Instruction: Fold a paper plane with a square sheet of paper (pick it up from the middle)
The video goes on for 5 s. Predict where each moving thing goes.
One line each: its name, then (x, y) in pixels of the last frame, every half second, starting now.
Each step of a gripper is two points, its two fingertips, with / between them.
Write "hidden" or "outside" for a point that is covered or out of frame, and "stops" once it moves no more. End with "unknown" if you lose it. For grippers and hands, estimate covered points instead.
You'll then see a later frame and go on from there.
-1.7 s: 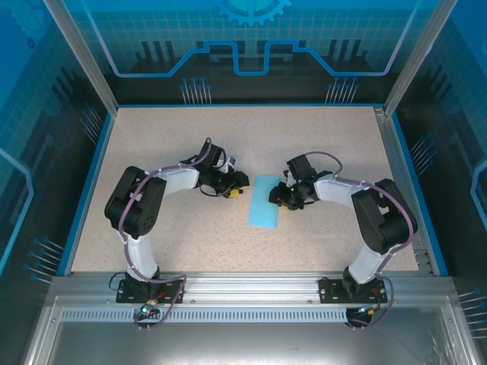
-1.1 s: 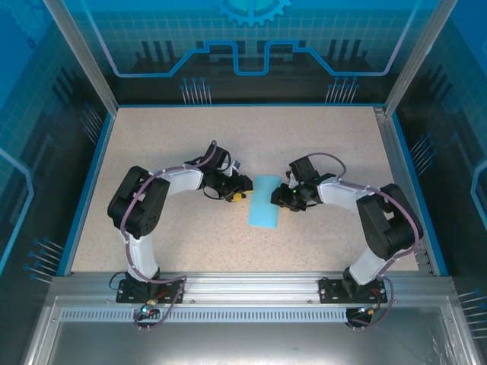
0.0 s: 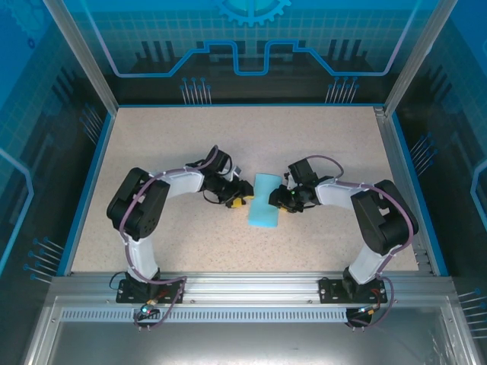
robot's left gripper: (245, 204)/(254, 198) (247, 216)/(254, 209) (248, 215)/(255, 209) (252, 212)/(257, 206) (255, 203)/(258, 199) (257, 201)/(258, 199) (258, 200)/(260, 198) (258, 200)/(260, 197) (258, 199)/(260, 197) (249, 196)/(258, 188) (253, 202)/(256, 200)
robot's right gripper: (271, 204)/(278, 207) (271, 204)/(278, 207) (271, 204)/(278, 207) (271, 204)/(278, 207) (270, 203)/(277, 206) (265, 203)/(279, 204) (249, 222)/(264, 214) (253, 220)/(265, 214) (259, 216)/(262, 215) (271, 212)/(271, 212) (278, 208)/(278, 208)

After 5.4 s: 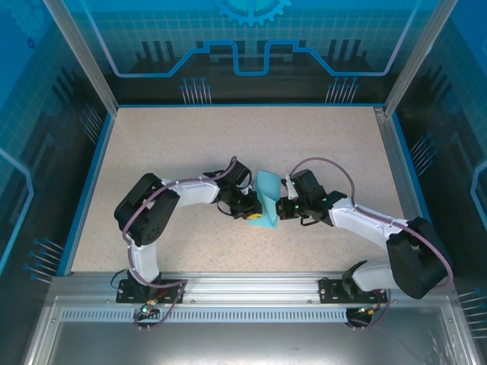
robot's left gripper: (259, 216)/(261, 215) (251, 217)/(253, 217) (246, 215)/(248, 214) (246, 214)/(248, 214) stops
robot's right gripper: (278, 208)/(278, 208) (274, 208)/(274, 208) (269, 205)/(269, 205) stops

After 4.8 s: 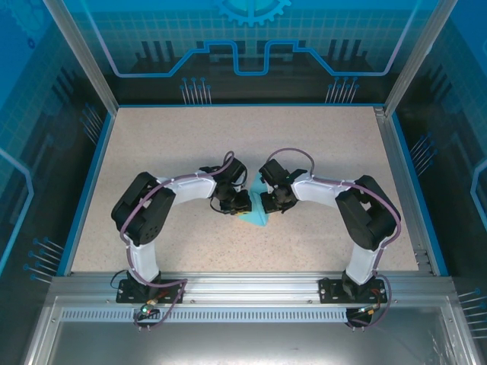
robot's left gripper: (245, 213)/(248, 212) (245, 212)/(248, 212) (245, 212)/(248, 212) (244, 206)/(244, 206) (255, 195)/(255, 195) (258, 196)/(258, 196) (257, 200)/(257, 200) stops
robot's right gripper: (270, 207)/(270, 207) (269, 206)/(269, 206) (269, 207)/(270, 206) (269, 207)/(270, 207) (269, 207)/(270, 207) (269, 207)/(270, 207) (268, 207)/(270, 207) (267, 197)/(275, 196) (253, 214)/(253, 214) (254, 213)/(254, 213) (257, 217)/(257, 217)

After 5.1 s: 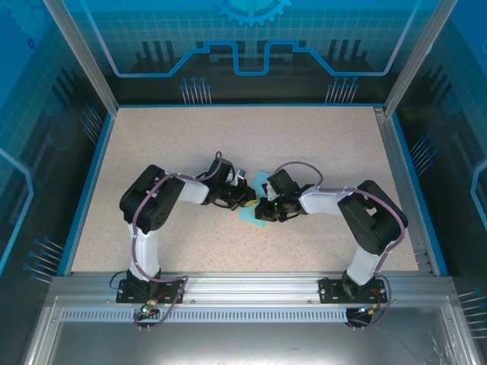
robot's left gripper: (257, 201)/(258, 201) (257, 201)/(258, 201) (257, 201)/(258, 201) (258, 201)/(258, 201) (258, 201)/(258, 201) (258, 201)/(258, 200) (258, 203)/(261, 200) (259, 201)/(260, 200) (254, 196)/(256, 195) (249, 191)/(250, 191) (248, 182)/(249, 181)
robot's right gripper: (257, 217)/(257, 217) (256, 217)/(257, 217) (260, 222)/(261, 222) (263, 224)/(264, 224) (260, 212)/(260, 212) (262, 219)/(262, 219) stops

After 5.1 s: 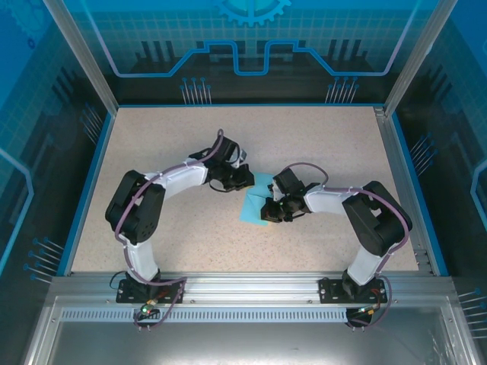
robot's left gripper: (252, 186)/(253, 185) (259, 202)/(260, 202) (258, 204)/(259, 204) (257, 204)/(259, 203) (251, 197)/(253, 196) (242, 188)/(244, 187) (252, 189)/(254, 188) (253, 201)/(254, 200) stops
robot's right gripper: (263, 219)/(263, 219) (263, 219)/(263, 219) (263, 219)/(263, 219) (263, 219)/(263, 219) (263, 219)/(263, 219) (263, 219)/(263, 219) (263, 219)/(264, 219) (263, 218)/(263, 218) (254, 207)/(254, 207) (255, 211)/(255, 211) (261, 219)/(261, 219)

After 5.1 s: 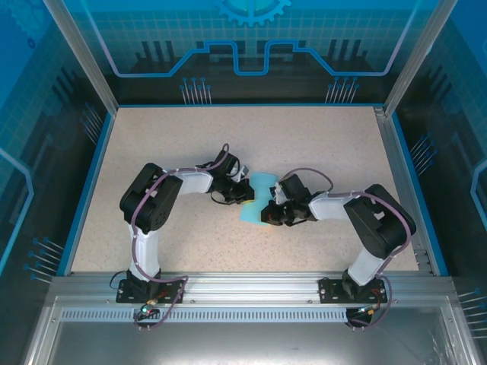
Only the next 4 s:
light blue paper sheet: (259, 198) (259, 198) (258, 198) (258, 198) (258, 198) (257, 198) (261, 196) (272, 192) (282, 189)
robot's left gripper: (253, 201)/(253, 200) (253, 201)/(254, 200) (253, 201)/(255, 200) (252, 201)/(255, 199) (250, 198)/(253, 196) (248, 196)/(251, 194) (244, 192)/(248, 190) (234, 178)/(239, 175) (210, 178)/(218, 173)
robot's right gripper: (262, 220)/(262, 220) (268, 227)/(269, 228) (269, 205)/(274, 208) (269, 205)/(273, 207) (266, 201)/(271, 205) (262, 199)/(268, 203) (261, 202)/(264, 204) (267, 185)/(267, 185) (292, 181)/(293, 181)

